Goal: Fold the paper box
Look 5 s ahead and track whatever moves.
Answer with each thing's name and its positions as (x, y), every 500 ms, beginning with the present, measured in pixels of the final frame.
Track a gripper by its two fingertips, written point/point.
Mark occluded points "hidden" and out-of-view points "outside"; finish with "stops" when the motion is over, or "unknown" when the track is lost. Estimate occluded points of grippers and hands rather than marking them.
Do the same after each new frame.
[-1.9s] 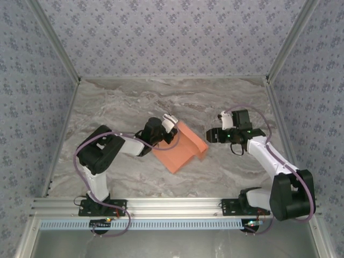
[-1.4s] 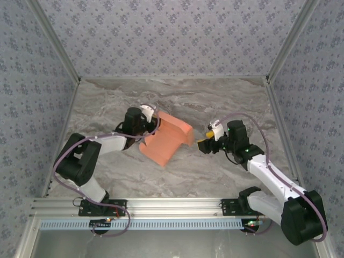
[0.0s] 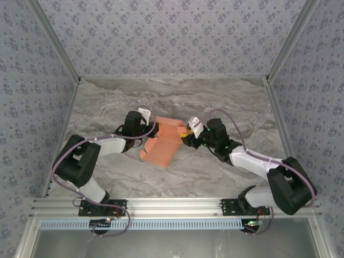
orange paper box: (163, 142) (166, 141) (169, 140) (173, 142) (177, 145) (176, 149) (178, 149) (177, 149) (174, 147) stops
robot's left gripper: (158, 125)/(159, 125) (156, 125)/(157, 125) (155, 130)/(156, 129) (155, 135)/(164, 134) (138, 125)/(154, 123) (155, 129)/(166, 129) (157, 127)/(167, 128) (160, 123)/(171, 124) (166, 122)/(174, 123) stops
robot's right gripper: (180, 135)/(185, 130) (179, 132)/(184, 126) (178, 125)/(184, 122) (180, 121)/(183, 119) (176, 127)/(177, 126) (171, 132)/(175, 128) (173, 132)/(178, 128) (176, 129)/(181, 125) (178, 126)/(179, 125) (179, 131)/(183, 128) (178, 129)/(181, 128)

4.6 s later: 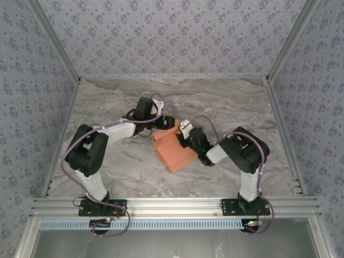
orange paper box: (174, 146) (173, 147) (172, 147) (170, 147) (171, 147) (170, 146) (169, 145) (167, 143) (167, 142) (164, 142) (161, 145)
robot's left gripper: (168, 122)/(175, 123) (167, 122)/(175, 122) (158, 122)/(168, 122) (148, 131)/(159, 132) (150, 131)/(157, 131) (150, 131)/(157, 130) (151, 130)/(157, 130) (152, 131)/(157, 130) (149, 130)/(156, 129) (144, 132)/(152, 131) (140, 136)/(148, 136)
robot's right gripper: (178, 131)/(182, 129) (178, 130)/(182, 128) (180, 135)/(185, 132) (158, 152)/(162, 145) (151, 153)/(156, 146) (149, 146)/(153, 141) (147, 145)/(150, 140) (146, 145)/(147, 142) (145, 146)/(147, 141) (152, 154)/(154, 148) (146, 152)/(148, 146)

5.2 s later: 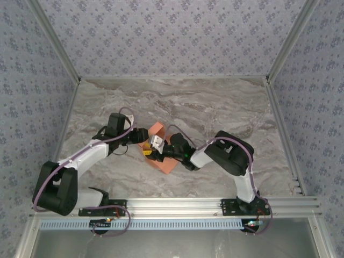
orange paper box: (160, 147) (161, 145) (162, 143) (162, 142) (162, 142) (163, 141) (161, 137) (159, 132) (157, 131) (161, 134) (160, 133)
robot's left gripper: (142, 136)/(148, 135) (142, 135)/(147, 133) (142, 134)/(147, 132) (143, 134)/(149, 132) (140, 133)/(151, 131) (143, 128)/(159, 132) (142, 132)/(151, 131) stops
robot's right gripper: (143, 152)/(145, 145) (137, 153)/(140, 145) (137, 148)/(138, 144) (142, 155)/(144, 148) (153, 156)/(155, 148) (177, 138)/(184, 134) (188, 136)/(195, 137) (179, 137)/(185, 141) (175, 132)/(181, 136) (180, 129)/(187, 133) (177, 132)/(178, 133)

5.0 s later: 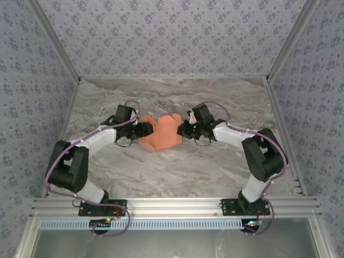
orange paper box: (160, 133) (172, 135) (184, 137) (183, 135) (183, 134) (182, 133) (181, 133) (181, 136) (181, 139) stops
robot's left gripper: (143, 134)/(152, 131) (131, 122)/(145, 117) (140, 134)/(152, 132) (152, 128)/(164, 132) (161, 121)/(167, 124) (165, 124)/(169, 125) (168, 125)/(171, 126) (168, 134)/(171, 134) (163, 140)/(170, 141) (149, 133)/(164, 134) (157, 118)/(168, 112)
robot's right gripper: (177, 132)/(178, 133) (189, 120)/(189, 120) (188, 122)/(189, 115) (206, 123)/(215, 117) (198, 127)/(204, 125) (196, 126)/(200, 125) (196, 125)/(198, 125) (195, 135)/(197, 135) (197, 142)/(200, 141) (204, 135)/(213, 136) (194, 119)/(201, 129)

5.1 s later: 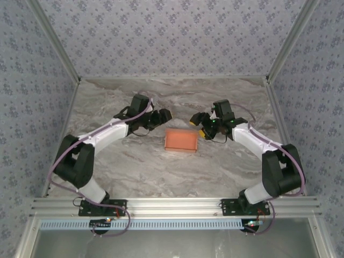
orange paper box: (181, 140) (182, 141) (183, 143) (184, 144) (183, 143) (177, 141) (175, 140) (174, 135) (179, 138) (185, 142) (187, 143)
robot's left gripper: (162, 123)/(171, 117) (162, 144)/(168, 140) (157, 143)/(165, 140) (167, 140)/(172, 139) (168, 138)/(171, 137) (162, 134)/(164, 133) (162, 134)/(163, 133) (156, 136)/(162, 132) (161, 138)/(171, 153) (172, 135)/(177, 151) (175, 140)/(177, 151)
robot's right gripper: (190, 122)/(198, 132) (195, 140)/(199, 144) (199, 136)/(209, 139) (195, 138)/(205, 142) (192, 139)/(199, 146) (186, 135)/(192, 144) (185, 136)/(191, 146) (182, 135)/(185, 141) (192, 138)/(195, 144) (195, 143)/(198, 149) (195, 141)/(201, 152)

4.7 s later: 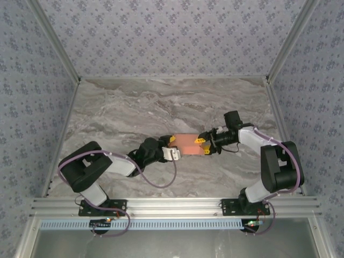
orange paper box: (188, 144) (187, 142) (186, 142) (185, 142) (185, 145) (186, 145) (186, 144) (187, 139) stops
robot's left gripper: (175, 139)/(177, 151) (175, 138)/(177, 149) (167, 132)/(170, 146) (161, 129)/(168, 144) (158, 123)/(169, 127) (166, 136)/(173, 140) (170, 136)/(175, 137) (164, 137)/(169, 137) (164, 137)/(169, 138) (167, 131)/(173, 131) (167, 134)/(173, 134)
robot's right gripper: (195, 143)/(198, 150) (201, 133)/(207, 144) (207, 135)/(219, 135) (209, 131)/(221, 131) (195, 140)/(207, 136) (199, 140)/(211, 133) (208, 136)/(220, 138) (201, 134)/(208, 143) (201, 122)/(212, 127) (200, 122)/(211, 124) (192, 128)/(199, 131)

